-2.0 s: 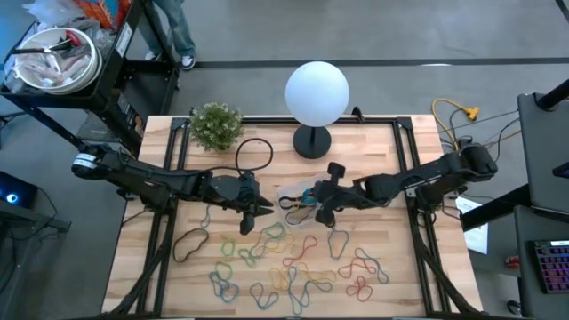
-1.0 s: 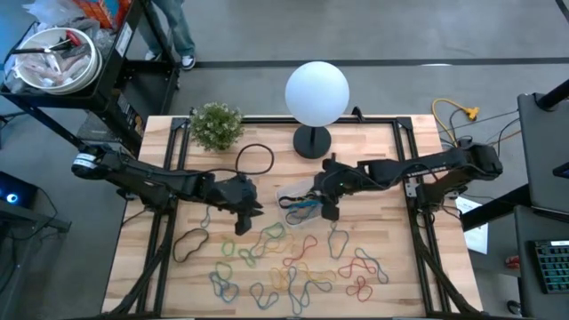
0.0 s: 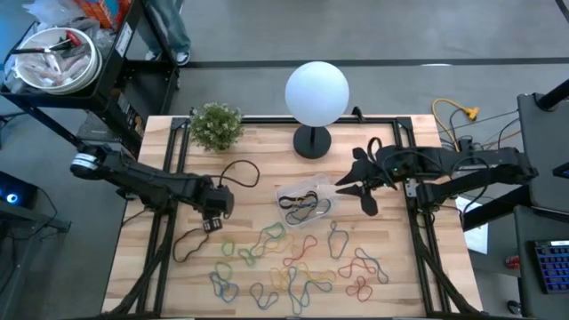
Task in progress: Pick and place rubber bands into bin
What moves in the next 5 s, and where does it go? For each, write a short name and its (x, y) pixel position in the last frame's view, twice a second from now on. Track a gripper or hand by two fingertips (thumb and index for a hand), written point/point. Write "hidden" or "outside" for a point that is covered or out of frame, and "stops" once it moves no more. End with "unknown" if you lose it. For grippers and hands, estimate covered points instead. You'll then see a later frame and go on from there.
human hand: outside outside outside outside outside (4, 107)/(11, 105) (10, 37)/(16, 38) outside outside outside outside

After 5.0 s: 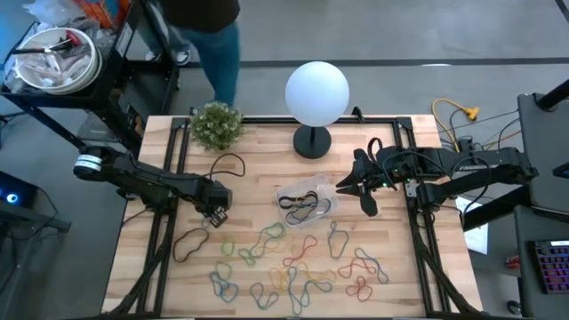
thin grey-blue rubber band: (210, 212) (214, 212) (229, 205) (248, 198) (261, 190) (280, 188) (293, 196) (296, 201) stops
robot's left gripper: (207, 209)/(207, 209) (220, 205)/(220, 205) (237, 199)/(237, 199) (251, 191)/(251, 191) (264, 185)/(264, 185) (280, 184)/(280, 184) (291, 192)/(291, 192) (290, 191)/(291, 194) stops
robot's right gripper: (336, 192)/(336, 188) (336, 192)/(336, 188) (336, 192)/(336, 188) (336, 192)/(336, 188) (336, 192)/(336, 188) (337, 194)/(336, 190) (336, 194)/(336, 190) (336, 194)/(336, 190) (346, 223)/(345, 219) (360, 241)/(359, 238) (362, 241)/(362, 238)

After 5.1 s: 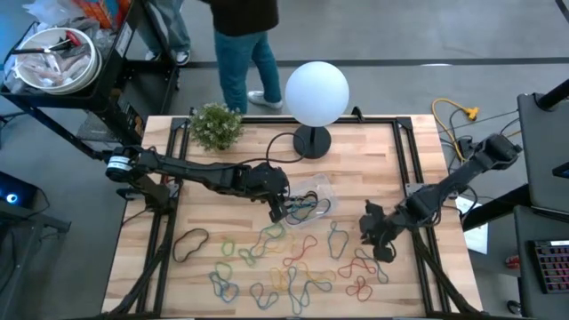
blue rubber band: (372, 266) (372, 266) (372, 266) (372, 266) (372, 266) (366, 258) (351, 245) (337, 234) (330, 222) (324, 207) (320, 194)
robot's left gripper: (286, 192)/(289, 197) (286, 192)/(289, 198) (286, 192)/(289, 198) (286, 193)/(289, 198) (285, 193)/(287, 198) (285, 193)/(287, 198) (285, 193)/(287, 199) (285, 196)/(287, 202) (285, 199)/(287, 204) (285, 207)/(286, 213) (285, 210)/(285, 217)
robot's right gripper: (362, 244)/(361, 241) (360, 250)/(360, 247) (359, 249)/(359, 246) (361, 248)/(362, 245) (362, 246)/(362, 246) (355, 243)/(355, 243) (347, 238)/(347, 238) (338, 227)/(338, 227) (332, 209)/(332, 209) (323, 197)/(323, 197) (321, 183)/(321, 183)

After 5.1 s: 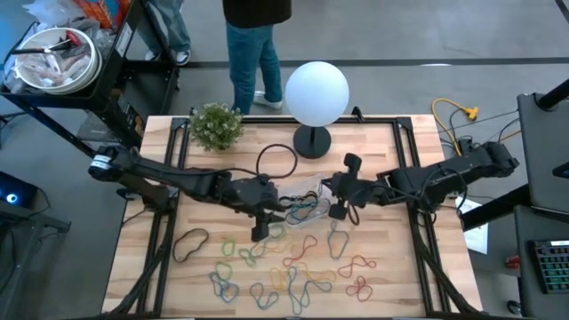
blue rubber band: (319, 191) (314, 191) (309, 198) (304, 199) stops
robot's left gripper: (284, 212)/(284, 219) (280, 227)/(280, 234) (271, 234)/(271, 241) (265, 237)/(266, 243) (227, 248)/(228, 255) (214, 255)/(218, 261) (210, 250)/(214, 255) (202, 250)/(206, 255) (194, 246)/(198, 251) (196, 250)/(200, 255) (193, 253)/(196, 259)
robot's right gripper: (322, 181)/(322, 181) (314, 184)/(314, 184) (313, 183)/(313, 183) (312, 192)/(313, 187) (317, 197)/(317, 189) (331, 195)/(330, 189) stops

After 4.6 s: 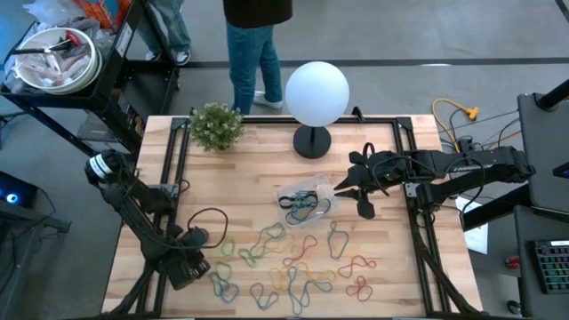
black rubber band: (190, 244) (190, 244) (191, 244) (193, 243) (201, 241) (217, 236) (241, 222) (264, 196) (284, 190) (303, 184) (304, 177)
robot's left gripper: (196, 251)/(200, 255) (192, 251)/(196, 256) (194, 246)/(197, 251) (196, 251)/(196, 251) (203, 253)/(203, 253) (220, 238)/(220, 238) (250, 221)/(250, 221) (271, 191)/(271, 191) (291, 184)/(291, 184) (309, 185)/(309, 185) (308, 173)/(308, 173)

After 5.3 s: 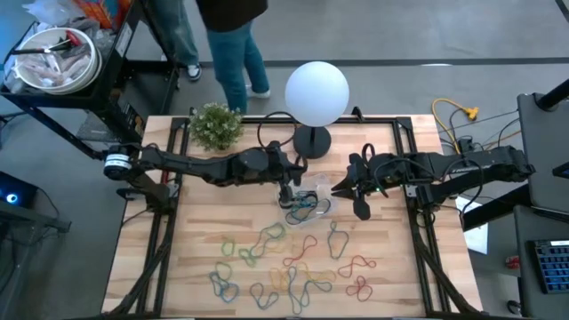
black rubber band: (300, 168) (307, 187) (307, 187) (307, 188) (309, 196) (309, 202) stops
robot's left gripper: (305, 170)/(305, 170) (310, 186)/(310, 186) (309, 187)/(309, 187) (308, 187)/(309, 191) (305, 193)/(306, 197) (304, 192)/(305, 197) (296, 191)/(296, 196) (279, 228)/(279, 232) (245, 252)/(246, 257) (233, 250)/(234, 256) (226, 238)/(228, 243)
robot's right gripper: (331, 194)/(331, 191) (332, 196)/(332, 193) (332, 196)/(332, 193) (332, 196)/(332, 193) (332, 196)/(332, 193) (332, 197)/(332, 193) (333, 198)/(333, 195) (345, 215)/(344, 212) (342, 219)/(341, 216) (338, 217)/(337, 214) (336, 214)/(336, 211)

